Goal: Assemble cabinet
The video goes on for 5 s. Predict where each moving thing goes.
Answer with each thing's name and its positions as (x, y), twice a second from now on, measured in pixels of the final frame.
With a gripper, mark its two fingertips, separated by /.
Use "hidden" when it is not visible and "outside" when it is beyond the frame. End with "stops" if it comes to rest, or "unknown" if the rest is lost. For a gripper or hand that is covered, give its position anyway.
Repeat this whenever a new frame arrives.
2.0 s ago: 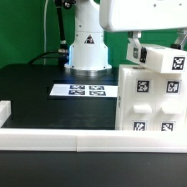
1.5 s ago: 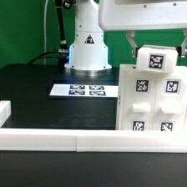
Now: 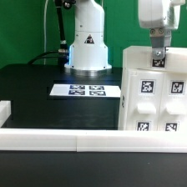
gripper: (163, 57)/(160, 58) (167, 55)/(163, 57) (175, 41)/(172, 39) (167, 42)/(185, 39) (158, 44)/outside (150, 43)/outside (154, 49)/outside (156, 49)/(176, 47) (161, 61)/(179, 57) (163, 61)/(177, 59) (160, 61)/(177, 59)

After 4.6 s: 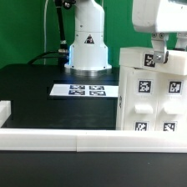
white cabinet top block: (157, 60) (159, 60) (162, 60) (161, 60) (159, 60) (160, 60) (159, 60) (157, 60) (156, 60) stops
gripper: (162, 61)/(176, 59) (158, 60)/(179, 59) (149, 59)/(183, 60) (143, 58)/(178, 61) (141, 58)/(166, 62) (146, 57)/(152, 60) (150, 56)/(148, 59) (151, 55)/(148, 59) (157, 45)/(156, 48) (155, 46)/(164, 49) (143, 44)/(182, 46)

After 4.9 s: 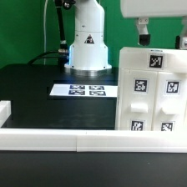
white cabinet top block: (156, 60) (156, 60) (156, 60) (156, 60) (156, 60) (156, 60) (156, 60) (154, 60) (151, 60) (147, 58) (148, 57)
white cabinet body with two doors: (153, 103) (153, 103) (153, 103) (153, 103) (153, 103) (153, 104) (153, 104) (152, 104) (148, 103) (143, 101) (144, 99)
gripper: (146, 45)/(180, 47) (135, 43)/(183, 45) (135, 44)/(182, 45) (137, 44)/(170, 45) (151, 42)/(158, 40) (161, 49)/(158, 43) (158, 54)/(157, 47) (153, 54)/(154, 50) (145, 52)/(148, 47) (137, 51)/(153, 49) (133, 49)/(158, 50)

